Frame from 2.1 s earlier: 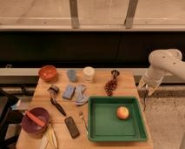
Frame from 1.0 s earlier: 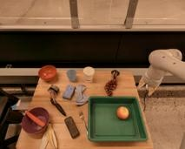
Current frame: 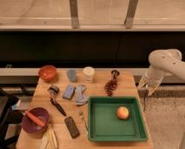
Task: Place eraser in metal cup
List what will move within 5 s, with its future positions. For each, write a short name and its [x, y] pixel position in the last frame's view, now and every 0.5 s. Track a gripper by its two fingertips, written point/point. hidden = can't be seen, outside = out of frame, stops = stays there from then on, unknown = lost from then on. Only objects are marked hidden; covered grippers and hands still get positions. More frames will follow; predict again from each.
robot's right gripper: [140, 87]/[153, 95] [133, 87]/[146, 93] [110, 89]/[124, 91] [86, 101]/[100, 98] [84, 103]/[96, 99] [76, 105]/[96, 98] [58, 117]/[77, 103] [54, 128]/[71, 112] [61, 121]/[78, 107] [62, 122]/[78, 109] [61, 128]/[78, 114]

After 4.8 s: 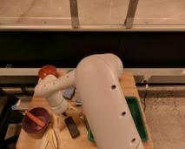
dark rectangular eraser: [72, 127] [72, 127] [72, 129] [72, 126] [73, 120] [75, 105] [80, 84] [85, 73] [87, 72] [93, 70] [102, 67]
robot's right gripper: [61, 126]/[78, 112] [60, 130]/[77, 116] [63, 130]/[73, 122] [69, 123]/[70, 122] [69, 118]/[70, 117] [70, 100]/[71, 99] [77, 76]/[78, 76] [88, 66]/[90, 66] [87, 66]/[88, 66] [94, 64]/[95, 64] [103, 61]/[104, 61]

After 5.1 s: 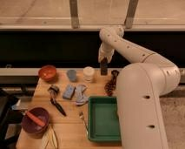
dark rectangular eraser: [104, 67] [114, 65] [117, 65] [118, 66] [120, 67] [117, 67] [116, 68] [116, 68] [117, 69] [116, 71] [117, 72]
robot's right gripper: [105, 61]/[106, 61] [115, 59]/[116, 59] [119, 58]/[120, 58] [120, 60]/[121, 60] [122, 61]/[123, 61] [119, 61]/[120, 61] [118, 61]/[119, 61] [118, 61]/[120, 62] [114, 62]/[125, 64] [111, 63]/[127, 66] [112, 61]/[128, 64]

